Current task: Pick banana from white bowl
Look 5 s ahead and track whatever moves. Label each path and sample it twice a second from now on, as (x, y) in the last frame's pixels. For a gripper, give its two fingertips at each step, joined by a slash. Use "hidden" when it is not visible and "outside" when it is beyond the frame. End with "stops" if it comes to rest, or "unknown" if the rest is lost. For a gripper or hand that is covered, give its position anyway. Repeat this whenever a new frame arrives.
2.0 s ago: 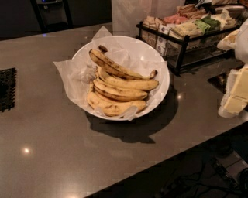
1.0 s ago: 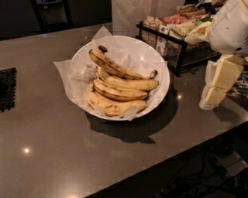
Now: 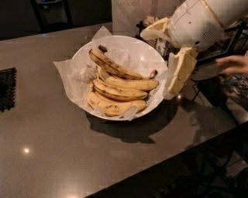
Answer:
spotted yellow banana: (119, 69) (119, 69) (119, 69) (119, 69) (119, 69) (119, 70) (120, 72) (121, 73) (121, 74) (120, 73) (121, 75)
robot gripper: (141, 36)/(167, 97) (128, 45)/(152, 100) (116, 51)/(140, 102) (105, 53)/(129, 101) (95, 51)/(118, 99) (96, 53)/(114, 97) (92, 67)/(104, 90) (95, 68)/(103, 86) (98, 68)/(103, 81) (96, 65)/(101, 76) (110, 73)/(113, 81)

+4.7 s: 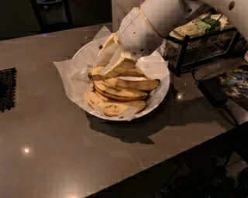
spotted yellow banana: (121, 72) (121, 77) (121, 79) stops
black power adapter: (212, 92) (217, 90) (222, 88) (226, 87) stops
robot gripper: (96, 64)/(102, 75) (117, 78)/(119, 83) (128, 88)/(130, 92) (133, 95)/(135, 99) (133, 95)/(135, 99) (131, 76)/(137, 108) (131, 55)/(142, 109) (129, 54)/(140, 104) (127, 60)/(138, 103) (127, 64)/(136, 101) (126, 68)/(134, 99)

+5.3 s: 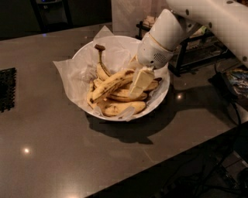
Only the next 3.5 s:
spotted yellow banana: (120, 80) (118, 80) (116, 80) (119, 80) (121, 78) (126, 76) (130, 77) (130, 77)
robot gripper: (126, 70)/(133, 97) (125, 71)/(130, 91) (124, 71)/(127, 85) (127, 69)/(130, 85) (130, 67)/(133, 83) (134, 63)/(138, 82) (138, 62)/(143, 84) (138, 62)/(143, 84)

